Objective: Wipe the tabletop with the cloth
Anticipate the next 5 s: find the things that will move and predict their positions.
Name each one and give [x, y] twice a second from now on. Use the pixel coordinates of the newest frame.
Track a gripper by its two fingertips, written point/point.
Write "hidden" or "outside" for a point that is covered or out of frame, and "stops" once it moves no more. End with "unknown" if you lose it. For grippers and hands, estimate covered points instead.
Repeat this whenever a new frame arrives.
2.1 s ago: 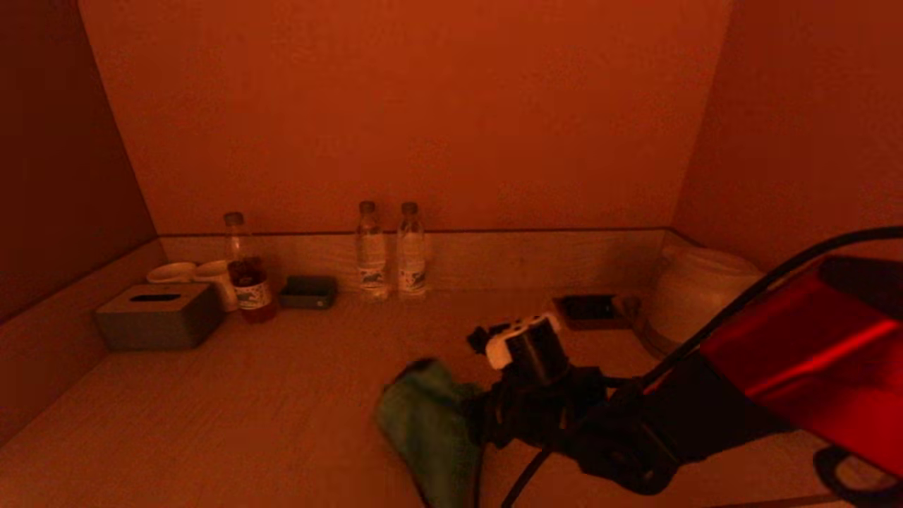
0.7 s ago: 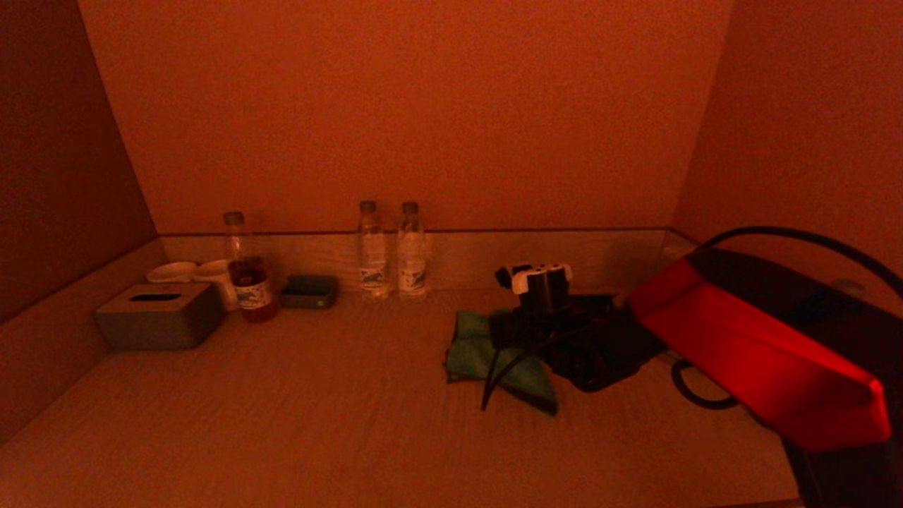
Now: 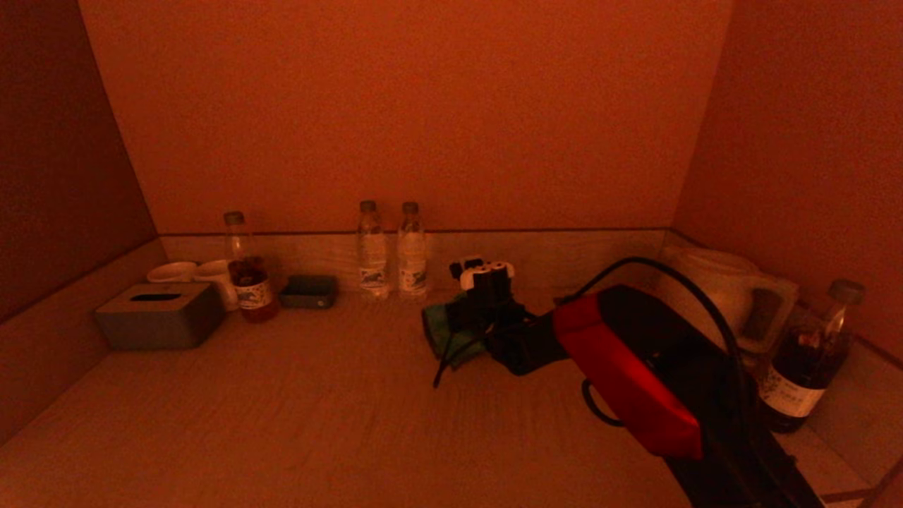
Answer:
green cloth: [471, 327] [461, 330] [414, 354] [375, 385] [355, 419] [428, 390] [515, 352] [634, 339] [711, 351] [720, 375] [728, 411]
robot's right gripper: [465, 295]/[465, 295] [431, 314]/[431, 314] [368, 329]/[369, 328] [327, 347]/[327, 347] [332, 353]/[332, 353] [434, 338]/[434, 338] [552, 305]/[553, 305] [685, 278]/[685, 278] [727, 278]/[727, 279] [732, 300]/[732, 300] [728, 336]/[729, 336]

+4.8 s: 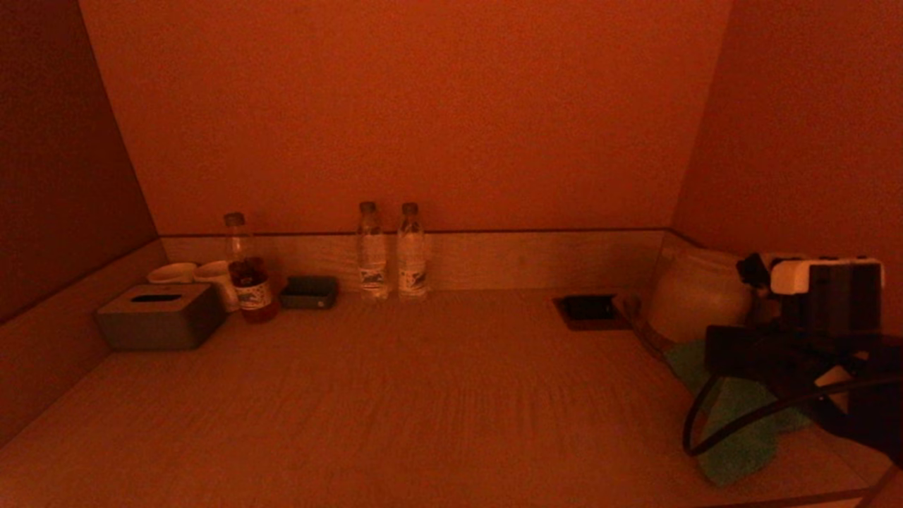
green cloth: [734, 409] [721, 413] [713, 415] [719, 414] [715, 420] stops
robot's right gripper: [729, 329]/[729, 329] [725, 343]/[726, 343] [724, 342]/[725, 343] [730, 349]/[731, 349] [725, 360]/[725, 360] [709, 361]/[735, 364] [686, 360]/[746, 366] [660, 348]/[734, 351] [659, 331]/[748, 332] [675, 327]/[778, 327] [776, 313]/[840, 311]

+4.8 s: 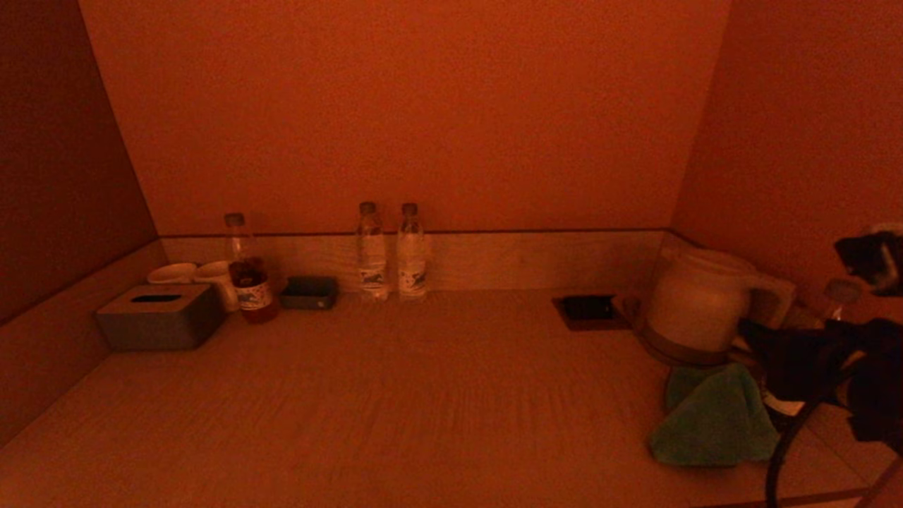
robot's right gripper: [734, 315]/[819, 314] [856, 306]/[857, 305] outside outside outside outside outside outside outside outside outside

